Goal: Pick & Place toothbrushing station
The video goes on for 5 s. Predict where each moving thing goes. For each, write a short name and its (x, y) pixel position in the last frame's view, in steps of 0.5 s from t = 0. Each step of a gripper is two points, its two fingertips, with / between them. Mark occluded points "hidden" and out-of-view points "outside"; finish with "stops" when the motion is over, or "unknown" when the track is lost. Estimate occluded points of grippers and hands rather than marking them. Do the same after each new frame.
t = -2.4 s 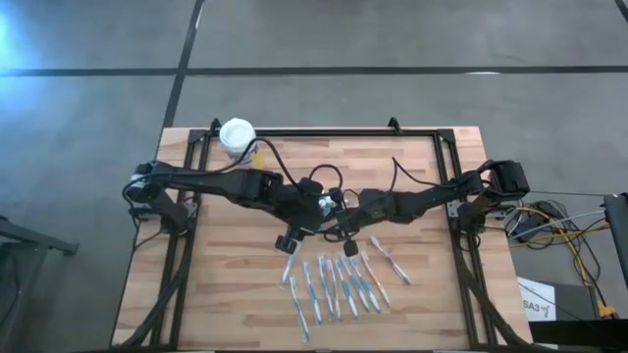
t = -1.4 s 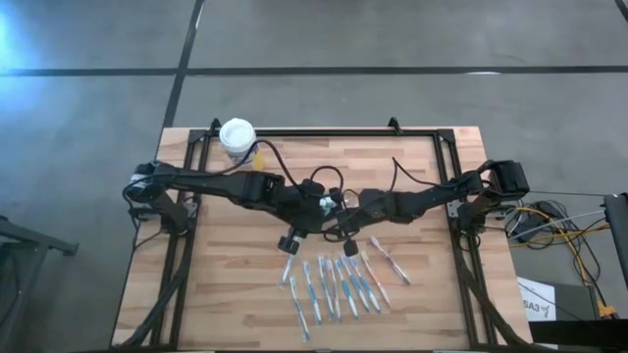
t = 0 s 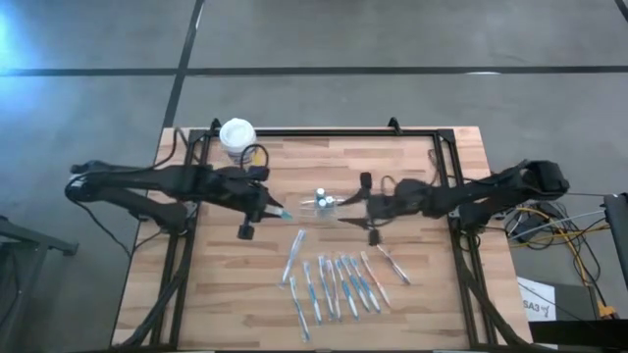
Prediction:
small white and teal toothpaste tube: (278, 212) (275, 213) (305, 192) (324, 185) (327, 187) (327, 187) (327, 188) (328, 190) (328, 192) stops
robot's left gripper: (281, 206)/(280, 213) (280, 209)/(278, 216) (310, 184)/(308, 191) (331, 180)/(327, 186) (332, 183)/(328, 188) (330, 182)/(326, 187) (331, 185)/(327, 190) (333, 184)/(329, 189) (335, 185)/(331, 190) (335, 192)/(331, 197) (336, 194)/(332, 198)
robot's right gripper: (339, 218)/(337, 205) (371, 192)/(371, 192) (382, 189)/(382, 189) stops

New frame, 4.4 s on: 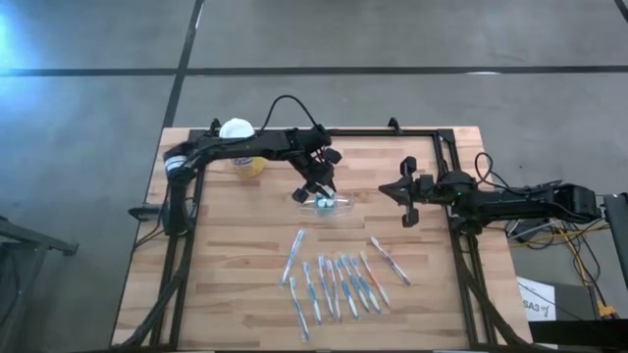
robot's left gripper: (335, 191)/(331, 196) (336, 194)/(332, 198) (338, 191)/(330, 201) (335, 178)/(326, 191) (276, 176)/(275, 178) (246, 188)/(246, 189) (239, 183)/(239, 183) (246, 192)/(246, 192) (250, 197)/(250, 197) stops
robot's right gripper: (379, 188)/(379, 188) (379, 188)/(379, 188) (379, 188)/(379, 188) (379, 188)/(379, 188) (379, 188)/(378, 188) (379, 188)/(378, 188) (378, 188)/(378, 188) (378, 188)/(378, 188) (378, 188)/(378, 188) (368, 187)/(368, 187) (394, 201)/(394, 201)

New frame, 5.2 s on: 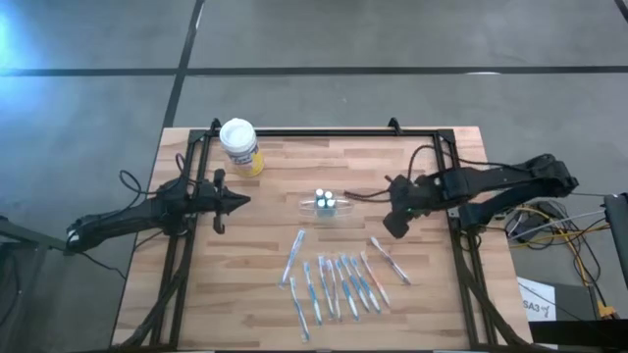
wrapped pink toothbrush: (391, 260) (391, 260) (391, 260) (391, 260) (388, 255) (372, 233) (357, 211) (365, 185) (363, 198) stops
robot's right gripper: (391, 213)/(393, 211) (383, 238)/(393, 227) (377, 253)/(386, 241) (378, 254)/(386, 244) (380, 250)/(382, 248) (371, 242)/(371, 242) (348, 206)/(348, 206) (361, 180)/(361, 180) (360, 177)/(360, 177) (363, 197)/(364, 192) (357, 205)/(359, 191)

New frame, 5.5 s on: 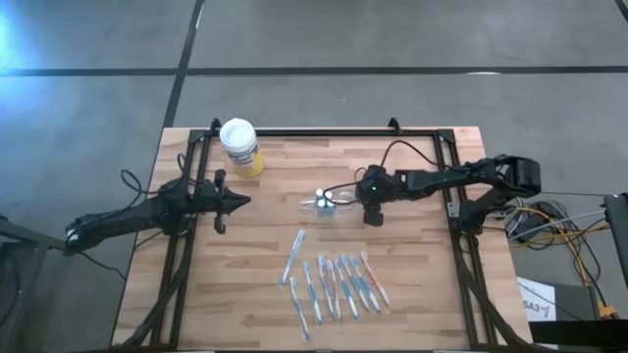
wrapped pink toothbrush: (364, 198) (366, 185) (351, 176) (342, 185) (340, 188) stops
robot's right gripper: (357, 202)/(358, 194) (357, 185)/(357, 185) (340, 176)/(340, 175) (332, 186)/(332, 186) (332, 189)/(333, 188) (331, 192)/(333, 188) (339, 188)/(343, 177) (384, 188)/(384, 187) (401, 186)/(401, 186) stops

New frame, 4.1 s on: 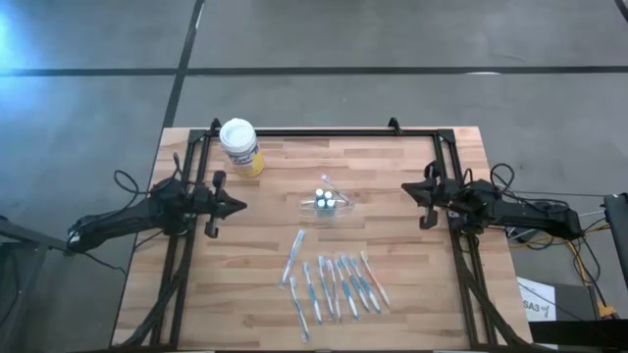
robot's left gripper: (248, 206)/(248, 208) (249, 206)/(248, 208) (249, 206)/(248, 209) (249, 206)/(248, 208) (248, 206)/(248, 208) (243, 197)/(243, 198) (264, 194)/(264, 194) (296, 212)/(296, 213) (302, 236)/(306, 246) (297, 239)/(302, 251) (292, 239)/(296, 251)
robot's right gripper: (401, 186)/(401, 186) (403, 184)/(403, 184) (403, 184)/(403, 184) (403, 185)/(403, 184) (396, 188)/(396, 187) (395, 189)/(395, 189) (394, 189)/(394, 189) (393, 190)/(394, 190) (392, 195)/(392, 195) stops

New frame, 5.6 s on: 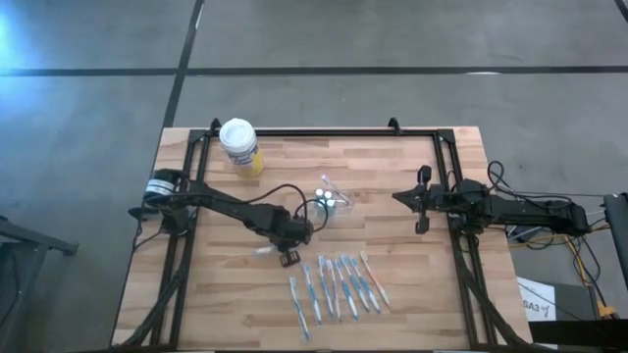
wrapped blue toothbrush: (281, 246) (291, 235) (297, 222) (301, 209) (304, 196) (308, 193) (311, 192) stops
robot's left gripper: (293, 243)/(293, 244) (302, 236)/(302, 236) (294, 196)/(294, 196) (298, 188)/(298, 188) (307, 185)/(307, 185) (307, 187)/(308, 189) (304, 183)/(309, 196) (279, 196)/(281, 208) (266, 219)/(266, 219) (260, 222)/(260, 222) (253, 224)/(253, 224)

